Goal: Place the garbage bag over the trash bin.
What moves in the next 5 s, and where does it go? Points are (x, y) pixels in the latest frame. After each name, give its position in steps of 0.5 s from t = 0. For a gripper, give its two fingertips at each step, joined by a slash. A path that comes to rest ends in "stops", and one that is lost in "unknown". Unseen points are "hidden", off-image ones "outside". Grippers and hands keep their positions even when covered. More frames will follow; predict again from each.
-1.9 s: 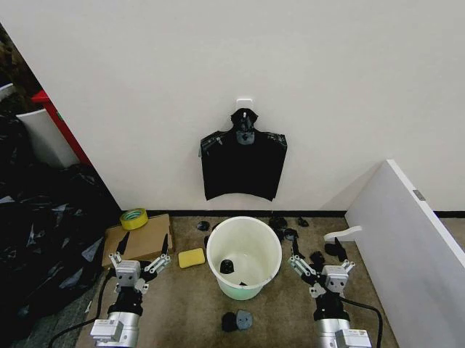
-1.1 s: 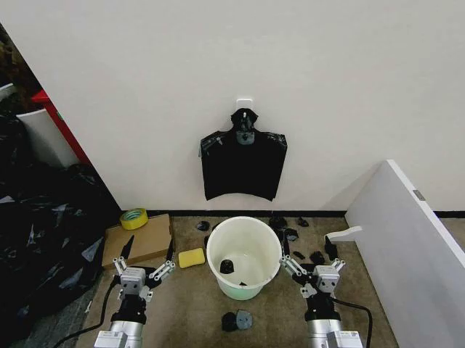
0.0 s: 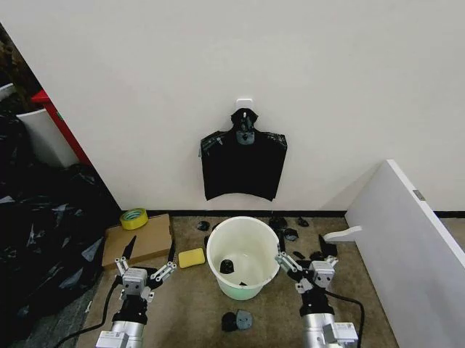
black plastic garbage bag: (243, 163) (243, 163) (243, 163) (243, 163) (243, 163) (243, 163) (243, 164) (246, 168) (251, 178) (260, 192) (256, 196)
robot's right gripper: (315, 234)/(282, 232) (290, 207)/(262, 208) (263, 165)/(239, 167) (256, 145)/(234, 146) (255, 138)/(236, 138) (247, 135)/(241, 135) (246, 142)/(246, 142) (246, 189)/(246, 189) (242, 221)/(242, 221) (238, 256)/(238, 256) (236, 270)/(236, 270)

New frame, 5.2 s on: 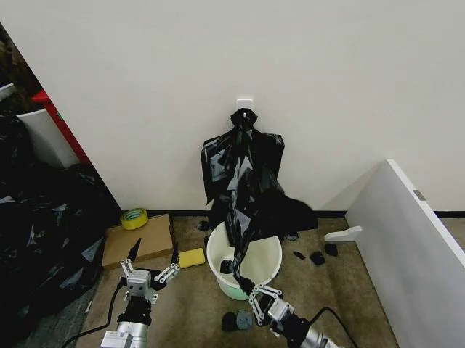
black plastic garbage bag: (253, 196) (235, 196) (246, 175) (244, 174) (244, 174) (245, 174) (247, 176) (248, 180) (245, 180) (245, 181) (243, 184)
robot's left gripper: (141, 241)/(176, 245) (142, 242)/(177, 245) (143, 240)/(177, 244) (141, 243)/(175, 246) (140, 243)/(174, 246) (141, 243)/(176, 246) (156, 220)/(188, 225) (189, 193)/(216, 203) (209, 187)/(230, 194) (220, 190)/(228, 192) (222, 190)/(222, 190)
robot's right gripper: (234, 280)/(234, 280) (240, 266)/(238, 268) (265, 245)/(248, 258) (276, 198)/(250, 207) (263, 188)/(246, 193) (256, 192)/(252, 193) (257, 188)/(257, 188) (247, 186)/(247, 187) (251, 185)/(251, 185) stops

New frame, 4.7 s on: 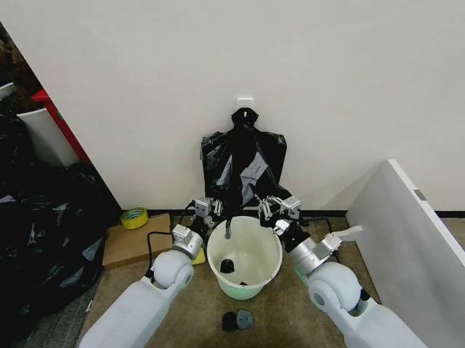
black plastic garbage bag: (245, 181) (241, 187) (238, 192) (240, 202) (248, 207) (250, 208) (247, 208) (250, 218) (254, 228) (252, 237) (247, 245)
robot's left gripper: (222, 189)/(223, 190) (216, 192)/(217, 192) (205, 201)/(205, 201) (215, 213)/(215, 213) (226, 207)/(226, 207) (217, 176)/(217, 176) (224, 180)/(224, 181) (235, 199)/(235, 199) (238, 216)/(238, 216) (220, 214)/(220, 214) (216, 233)/(216, 233)
robot's right gripper: (252, 185)/(252, 185) (256, 194)/(256, 194) (257, 213)/(256, 213) (262, 221)/(262, 221) (268, 217)/(268, 217) (281, 197)/(281, 197) (288, 194)/(288, 194) (288, 193)/(288, 193) (275, 219)/(275, 219) (267, 231)/(267, 231) (270, 261)/(270, 261)

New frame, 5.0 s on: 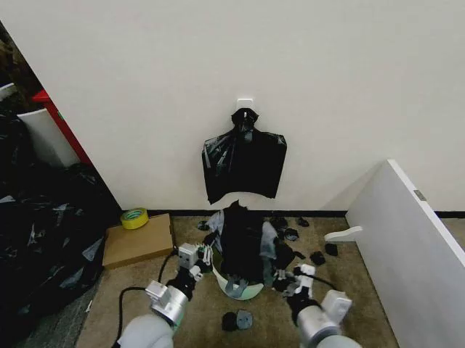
black plastic garbage bag: (247, 245) (246, 252) (245, 259) (245, 265) stops
robot's left gripper: (216, 233)/(216, 233) (212, 244)/(212, 244) (203, 269)/(204, 269) (192, 265)/(192, 266) (193, 266)/(193, 266) (192, 266)/(194, 267) (179, 279)/(196, 283) (174, 276)/(203, 282) (178, 264)/(209, 271) (158, 263)/(192, 268) (152, 267)/(187, 270)
robot's right gripper: (270, 261)/(270, 261) (275, 265)/(275, 265) (282, 286)/(282, 286) (291, 292)/(291, 292) (286, 286)/(285, 285) (290, 292)/(288, 292) (304, 300)/(286, 300) (314, 298)/(283, 307) (307, 246)/(281, 261) (269, 211)/(253, 225) (257, 213)/(246, 228)

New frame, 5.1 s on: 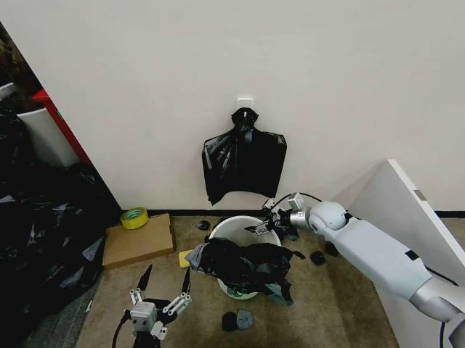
black plastic garbage bag: (245, 267) (245, 267) (243, 269) (239, 259) (234, 252) (233, 253) (232, 255) stops
pale green plastic trash bin: (243, 257) (243, 257) (244, 258) (246, 249) (246, 246) (244, 250) (243, 254) stops
robot's left gripper: (153, 268)/(188, 271) (155, 270)/(190, 272) (161, 270)/(195, 272) (165, 265)/(199, 268) (166, 261)/(200, 264) (165, 262)/(198, 264) (165, 263)/(198, 265) (162, 261)/(195, 262) (151, 262)/(184, 262) (151, 262)/(184, 261) (156, 260)/(188, 260)
robot's right gripper: (257, 213)/(247, 227) (250, 219)/(246, 226) (252, 225)/(251, 225) (263, 221)/(263, 221) (272, 227)/(272, 227) (273, 237)/(273, 237) (274, 245)/(272, 245) (296, 240)/(279, 238) (263, 239)/(236, 244) (244, 250)/(224, 253) (229, 254)/(225, 254)

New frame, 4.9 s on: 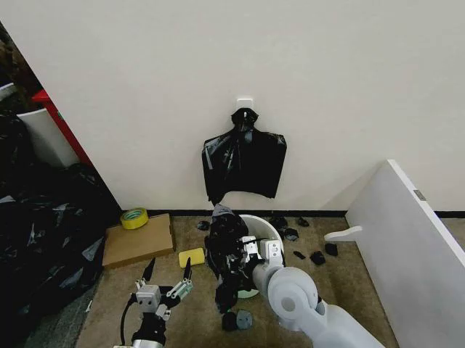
black plastic garbage bag: (230, 255) (226, 256) (223, 257) (225, 257) (223, 257) (224, 257) (222, 256) (220, 254) (219, 241) (234, 244) (235, 247)
pale green plastic trash bin: (244, 255) (244, 255) (243, 255) (243, 255) (243, 255) (243, 255) (242, 255) (241, 255) (234, 242) (227, 239) (226, 242)
robot's left gripper: (156, 260)/(188, 260) (156, 259)/(188, 259) (163, 261)/(193, 261) (174, 236)/(202, 241) (184, 239)/(210, 244) (199, 246)/(224, 249) (208, 252)/(222, 252) (212, 250)/(213, 249) (206, 241)/(206, 241) (196, 238)/(196, 238) (195, 240)/(196, 240)
robot's right gripper: (231, 254)/(225, 254) (229, 248)/(229, 248) (222, 244)/(222, 244) (223, 248)/(223, 248) (220, 246)/(220, 246) (222, 246)/(222, 246) (223, 246)/(223, 246) (225, 247)/(225, 247) (238, 246)/(238, 246) (279, 241)/(278, 241) (283, 244)/(277, 246)

